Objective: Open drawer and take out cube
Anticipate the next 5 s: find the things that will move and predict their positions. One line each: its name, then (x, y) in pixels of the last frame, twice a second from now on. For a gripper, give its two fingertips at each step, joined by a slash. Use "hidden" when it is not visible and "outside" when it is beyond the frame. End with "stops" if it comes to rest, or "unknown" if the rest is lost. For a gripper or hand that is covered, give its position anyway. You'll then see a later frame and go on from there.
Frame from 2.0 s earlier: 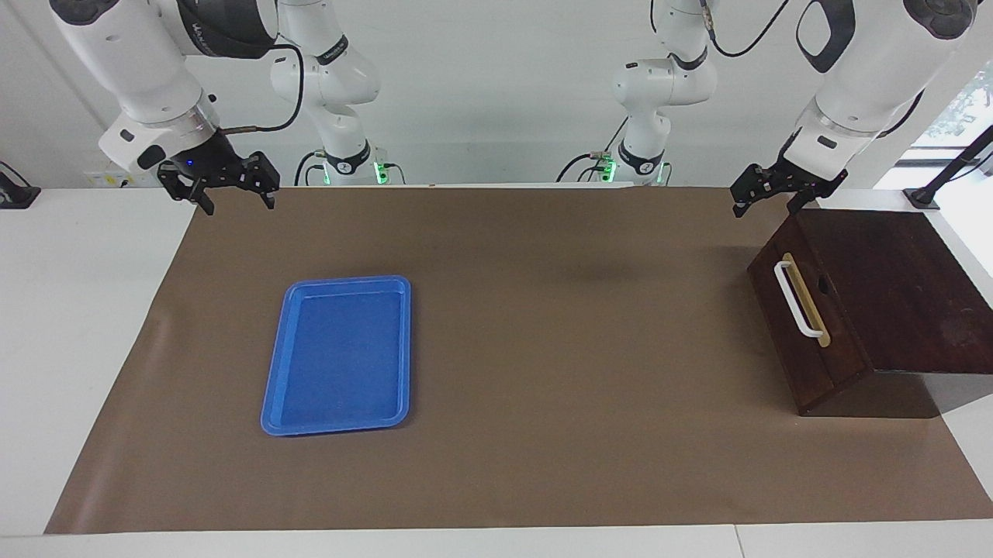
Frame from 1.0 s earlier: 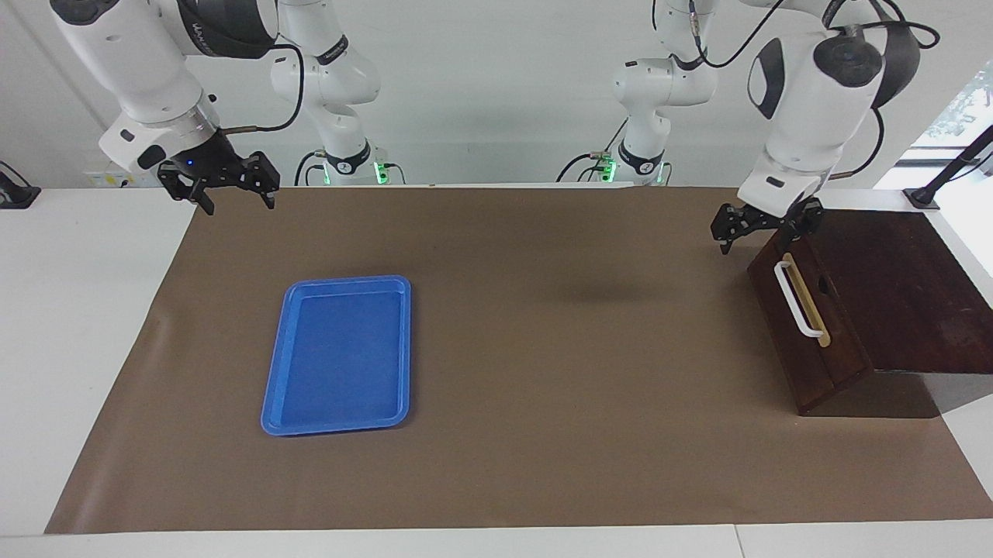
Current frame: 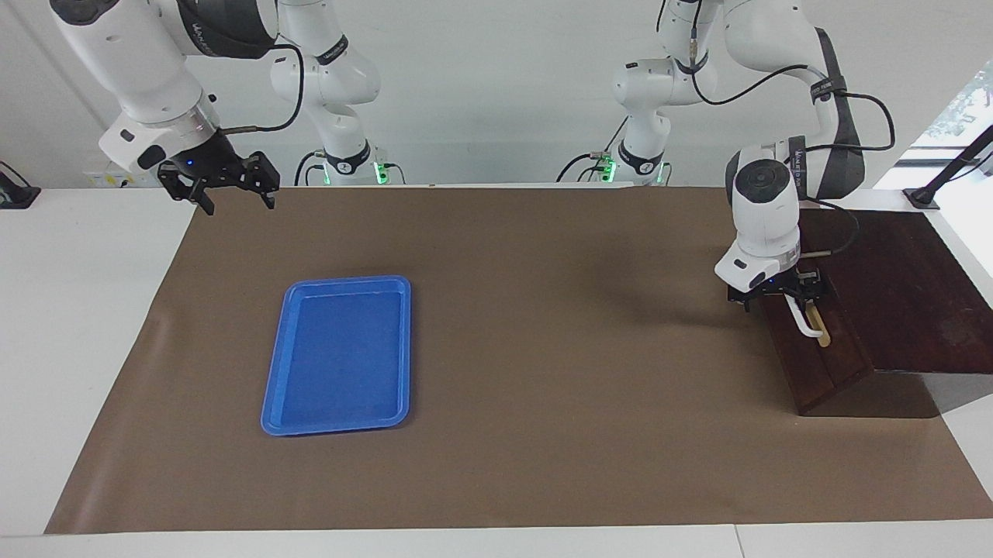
wooden drawer with white handle: (858, 305) (836, 305) (777, 305) stops
yellow cube: hidden (820, 288) (763, 287) (763, 287) (763, 287) (763, 287) (763, 287) (761, 284) (746, 270) (702, 259) (562, 260)
robot's left gripper: (751, 309)/(803, 306) (728, 315)/(778, 310) (665, 315)/(712, 311) (671, 309)/(719, 300) (781, 283)/(807, 253) (794, 297)/(778, 258) (792, 298)/(766, 263) (783, 297)/(765, 275) (792, 275)/(774, 253) (670, 271)/(657, 248) (577, 270)/(566, 250)
robot's right gripper: (213, 210)/(269, 205) (213, 210)/(269, 205) (213, 211)/(269, 205) (213, 210)/(269, 206) (214, 210)/(270, 206) (213, 212)/(269, 209) (226, 216)/(279, 216) (289, 215)/(333, 226) (380, 225)/(410, 249) (468, 234)/(485, 265) (499, 240)/(510, 275)

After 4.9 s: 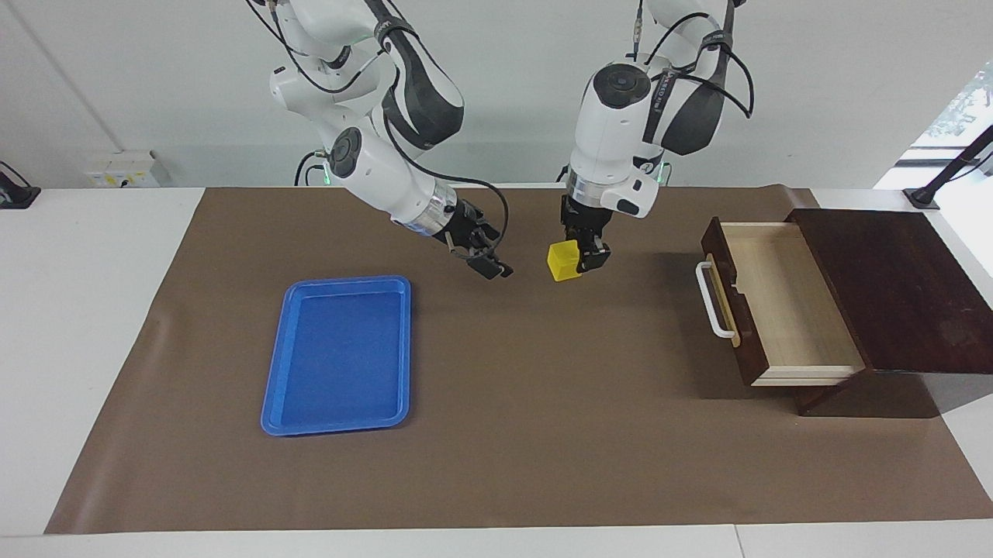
wooden drawer with white handle: (779, 305) (779, 305) (779, 305) (779, 305) (779, 305) (779, 305) (779, 305) (779, 305) (785, 305) (817, 305) (855, 305)
yellow cube: (565, 260) (552, 257) (538, 254) (532, 253) (532, 253) (533, 253) (534, 253) (530, 258) (453, 300) (381, 333) (351, 341)
robot's left gripper: (584, 271)/(573, 251) (563, 266)/(551, 246) (550, 263)/(540, 243) (549, 263)/(539, 243) (550, 264)/(540, 244) (552, 265)/(542, 245) (554, 266)/(543, 245) (624, 297)/(604, 260) (719, 321)/(702, 283) (770, 318)/(756, 280) (808, 310)/(796, 273)
robot's right gripper: (497, 239)/(509, 273) (508, 248)/(516, 285) (519, 249)/(531, 286) (524, 248)/(537, 284) (529, 244)/(543, 279) (534, 253)/(543, 274) (534, 254)/(543, 274) (532, 257)/(541, 277) (458, 303)/(459, 328) (385, 334)/(381, 359) (355, 340)/(353, 363)

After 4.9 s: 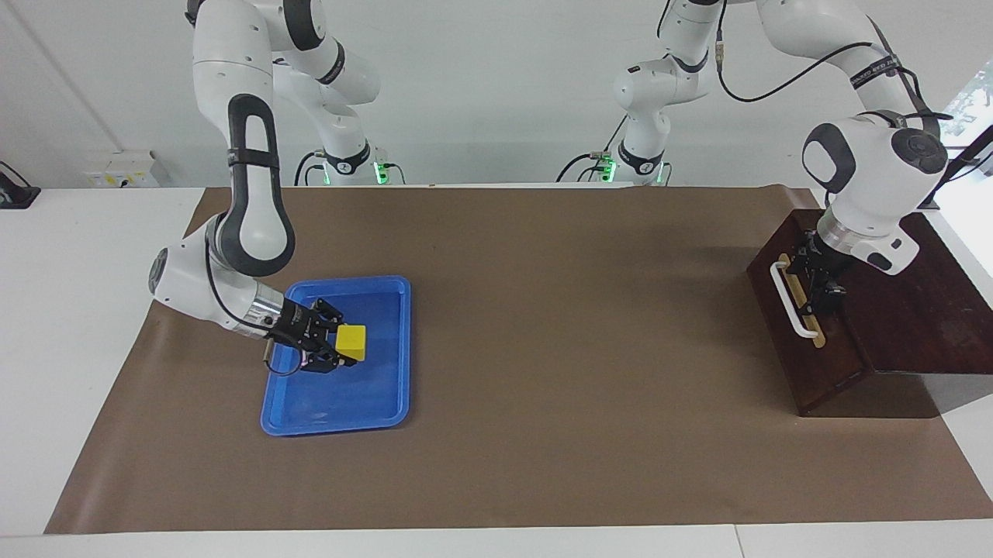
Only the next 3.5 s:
robot's left gripper: (808, 311)/(796, 273) (787, 304)/(783, 267) (748, 230)/(778, 205) (735, 231)/(779, 220) stops
robot's right gripper: (356, 340)/(354, 363) (356, 339)/(355, 360) (352, 329)/(352, 364) (351, 322)/(351, 359) (324, 283)/(331, 320) (272, 251)/(305, 272) (213, 229)/(268, 228) (194, 207)/(255, 201)

